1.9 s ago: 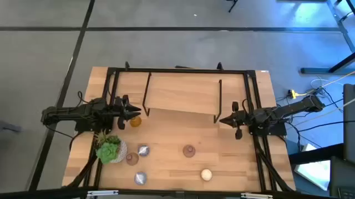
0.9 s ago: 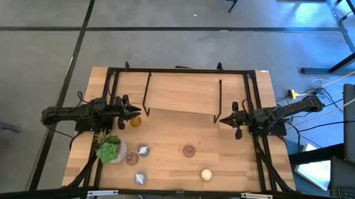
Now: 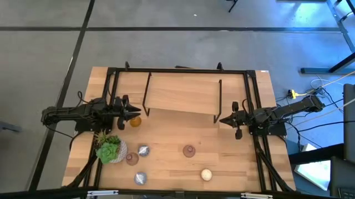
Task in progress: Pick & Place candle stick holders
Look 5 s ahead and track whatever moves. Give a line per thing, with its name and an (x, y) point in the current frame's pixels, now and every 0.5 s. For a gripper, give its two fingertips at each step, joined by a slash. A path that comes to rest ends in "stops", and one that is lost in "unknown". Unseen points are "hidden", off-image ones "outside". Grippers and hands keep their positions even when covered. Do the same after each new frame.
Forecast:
robot's left gripper: (141, 111)/(141, 114) (140, 107)/(140, 111) (126, 103)/(124, 107) (109, 88)/(109, 93) (136, 89)/(136, 94) (136, 88)/(136, 94) (138, 89)/(138, 94) (152, 87)/(152, 91) (160, 104)/(160, 108) (157, 98)/(157, 99) (164, 106)/(164, 107)
robot's right gripper: (220, 121)/(220, 121) (220, 119)/(220, 118) (226, 111)/(226, 111) (242, 104)/(242, 104) (222, 103)/(222, 103) (204, 126)/(204, 126) (202, 108)/(202, 108) (194, 117)/(194, 117) (197, 116)/(197, 116) (202, 113)/(202, 113) (202, 113)/(202, 113)

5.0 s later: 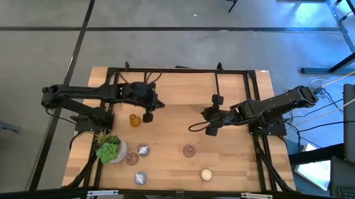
robot's left gripper: (164, 106)/(164, 107) (157, 109)/(157, 110) (165, 108)/(164, 109) (157, 124)/(157, 125) (151, 101)/(152, 103) (152, 97)/(152, 98) (152, 98)/(152, 99) (152, 98)/(152, 99) (152, 98)/(152, 99) (159, 99)/(159, 101) (161, 135)/(160, 136)
robot's right gripper: (202, 113)/(202, 113) (203, 113)/(203, 113) (203, 113)/(203, 113) (199, 135)/(199, 135) (207, 125)/(207, 124) (202, 143)/(202, 143) (219, 159)/(219, 155) (218, 146)/(221, 141) (218, 157)/(219, 149) (214, 164)/(215, 156) (215, 183)/(212, 173)

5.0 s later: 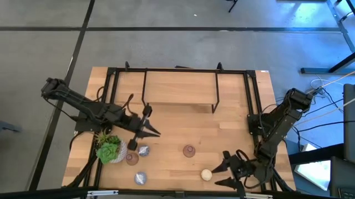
cream candle holder: (206, 175) (206, 175) (206, 175) (206, 175) (206, 175) (206, 175) (206, 172) (206, 168) (207, 166) (207, 165) (207, 162)
robot's right gripper: (215, 183)/(212, 173) (212, 184)/(210, 173) (214, 182)/(213, 166) (209, 184)/(208, 169) (209, 181)/(209, 166) (206, 180)/(206, 166) (204, 178)/(204, 163) (202, 173)/(203, 158) (202, 170)/(203, 159) stops

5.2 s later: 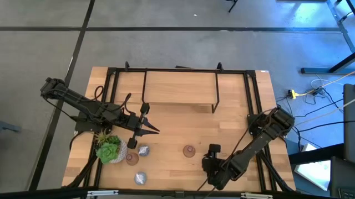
cream candle holder: (207, 161) (196, 144) (184, 127) (184, 103) (184, 79) (181, 77) (180, 77) (179, 79) stops
robot's left gripper: (160, 131)/(159, 133) (160, 131)/(159, 133) (156, 139)/(156, 140) (153, 144)/(152, 146) (149, 154)/(149, 155) stops
robot's right gripper: (203, 166)/(204, 154) (191, 149)/(193, 137) (180, 127)/(183, 116) (176, 99)/(178, 88) (179, 85)/(181, 75) (173, 86)/(175, 76) (176, 84)/(178, 76) (175, 85)/(178, 76) (173, 88)/(175, 79) stops

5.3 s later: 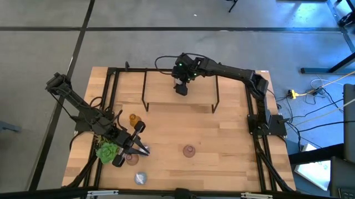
robot's left gripper: (149, 154)/(149, 155) (149, 154)/(148, 155) (150, 153)/(149, 155) (149, 155)/(148, 156) (148, 155)/(147, 157) (149, 153)/(148, 155) (153, 149)/(152, 150) (152, 150)/(151, 152) (152, 150)/(151, 152) (154, 148)/(153, 149) (155, 146)/(154, 147)
robot's right gripper: (175, 88)/(177, 79) (174, 88)/(176, 78) (166, 78)/(170, 67) (162, 100)/(160, 87) (173, 154)/(170, 138) (205, 150)/(207, 136) (203, 156)/(203, 143) (200, 153)/(202, 141) (200, 154)/(201, 141) (198, 146)/(200, 133) (197, 144)/(200, 131)

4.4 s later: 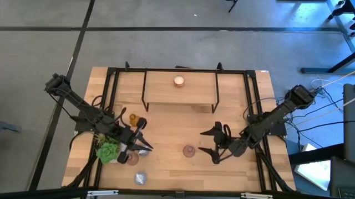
robot's left gripper: (153, 149)/(152, 150) (155, 146)/(154, 147) (155, 146)/(154, 147) (158, 127)/(158, 129) stops
robot's right gripper: (198, 147)/(200, 134) (197, 144)/(200, 131) (196, 145)/(198, 133) (190, 134)/(194, 122) (188, 133)/(192, 121) (198, 154)/(197, 141) (195, 158)/(195, 145) (190, 154)/(191, 142) (188, 155)/(189, 142) (188, 154)/(188, 142) (185, 157)/(186, 145)

